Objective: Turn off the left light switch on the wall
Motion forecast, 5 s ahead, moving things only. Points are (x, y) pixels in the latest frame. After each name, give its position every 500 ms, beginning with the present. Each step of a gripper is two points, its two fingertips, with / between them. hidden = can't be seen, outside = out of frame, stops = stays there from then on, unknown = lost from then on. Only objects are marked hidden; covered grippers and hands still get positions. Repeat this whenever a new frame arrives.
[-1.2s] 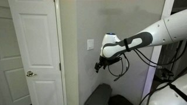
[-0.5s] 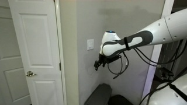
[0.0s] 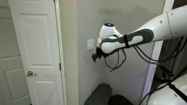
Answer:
gripper: (100, 59)/(95, 61) (97, 54)/(96, 55) (94, 52)/(94, 52) (92, 47)/(92, 47) (92, 45)/(92, 45) (92, 48)/(92, 48) (91, 48)/(91, 48) (91, 47)/(91, 47) (92, 47)/(92, 47) (91, 48)/(91, 48) (91, 50)/(91, 50)

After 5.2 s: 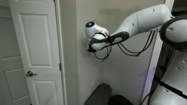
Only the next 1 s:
gripper: (93, 52)/(93, 52) (99, 54)/(99, 54) (100, 55)/(99, 56)

